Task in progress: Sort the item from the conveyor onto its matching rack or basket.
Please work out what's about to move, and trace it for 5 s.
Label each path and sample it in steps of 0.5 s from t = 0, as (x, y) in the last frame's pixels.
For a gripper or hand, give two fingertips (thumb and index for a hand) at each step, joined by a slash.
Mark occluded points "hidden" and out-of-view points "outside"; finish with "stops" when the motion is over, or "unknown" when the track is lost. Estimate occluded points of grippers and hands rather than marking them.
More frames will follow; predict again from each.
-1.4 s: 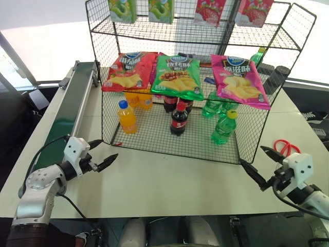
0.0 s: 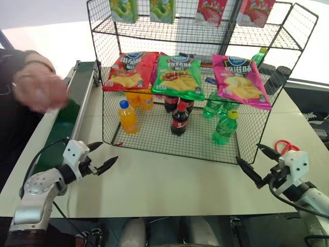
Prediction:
green soda bottle with yellow cap: (224, 128) (224, 128) (219, 129) (102, 90) (70, 56) (74, 50) (74, 61) (67, 74) (61, 87) (53, 104) (44, 122)
left gripper: (103, 142)/(118, 156) (108, 144)/(122, 158) (112, 142)/(127, 156) (112, 140)/(127, 153) (84, 135)/(104, 141) (58, 132)/(81, 132) (51, 129)/(76, 128) (54, 127)/(79, 125) (53, 127)/(77, 124) (47, 128)/(70, 122) (42, 128)/(61, 123)
right gripper: (235, 157)/(257, 144) (232, 155)/(253, 143) (231, 154)/(252, 142) (224, 149)/(244, 135) (197, 146)/(215, 131) (173, 149)/(190, 132) (163, 152)/(179, 135) (159, 153)/(173, 134) (157, 152)/(171, 134) stops
human hand: (49, 111)/(66, 102) (205, 118)/(219, 118) (224, 116)/(233, 117) (79, 50)/(97, 47) (52, 32)/(64, 28) (54, 30)/(65, 26) (29, 55)/(36, 52) (29, 117)/(27, 120) (29, 142)/(25, 147) stops

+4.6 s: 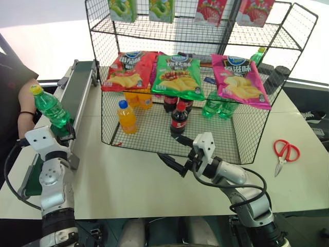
green soda bottle with yellow cap: (51, 108) (42, 126) (80, 124) (130, 122) (166, 135) (176, 137) (192, 133) (218, 126) (225, 125) stops
left gripper: (45, 128)/(68, 121) (41, 129)/(60, 123) (78, 128)/(95, 128) (121, 125)/(142, 131) (161, 134)/(173, 149) (173, 134)/(182, 151) (169, 130)/(183, 153) (164, 130)/(177, 150) (164, 130)/(177, 149) (165, 131)/(178, 151) (132, 130)/(146, 146)
right gripper: (157, 153)/(171, 134) (157, 153)/(171, 135) (158, 152)/(172, 133) (161, 150)/(175, 131) (163, 146)/(178, 126) (165, 145)/(178, 129) (182, 137)/(196, 127) (208, 126)/(226, 125) (213, 122)/(232, 124) (216, 127)/(239, 122) (210, 137)/(232, 125)

